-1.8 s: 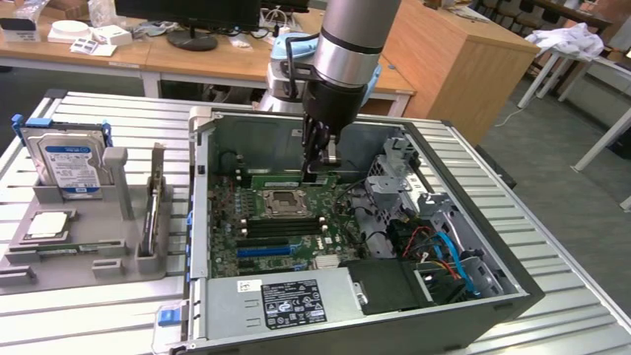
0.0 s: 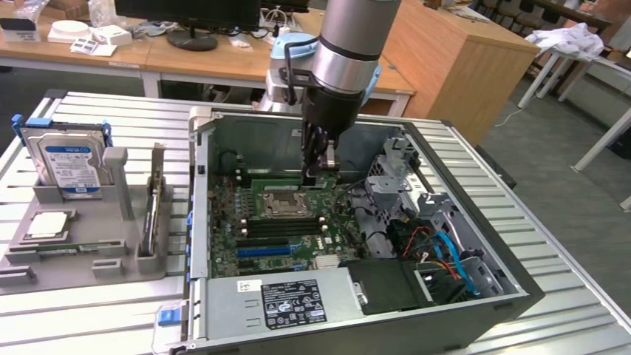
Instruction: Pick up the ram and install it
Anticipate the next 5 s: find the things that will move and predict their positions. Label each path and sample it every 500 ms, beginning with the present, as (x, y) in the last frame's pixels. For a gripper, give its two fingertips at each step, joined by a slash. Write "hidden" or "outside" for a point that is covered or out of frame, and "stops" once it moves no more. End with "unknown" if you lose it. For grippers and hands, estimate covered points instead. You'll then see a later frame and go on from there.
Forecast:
green RAM stick: (293, 185) (292, 187) (292, 188) (292, 190) (291, 194) (290, 197) (289, 200) (289, 201) (288, 203) stops
gripper: (306, 183)/(306, 184) (306, 184)/(306, 185) (305, 185)/(305, 186) (305, 186)/(305, 187) (304, 190)/(304, 191) (303, 194)/(303, 195) (302, 196)/(302, 197) (302, 198)/(302, 199) (301, 200)/(301, 201) stops

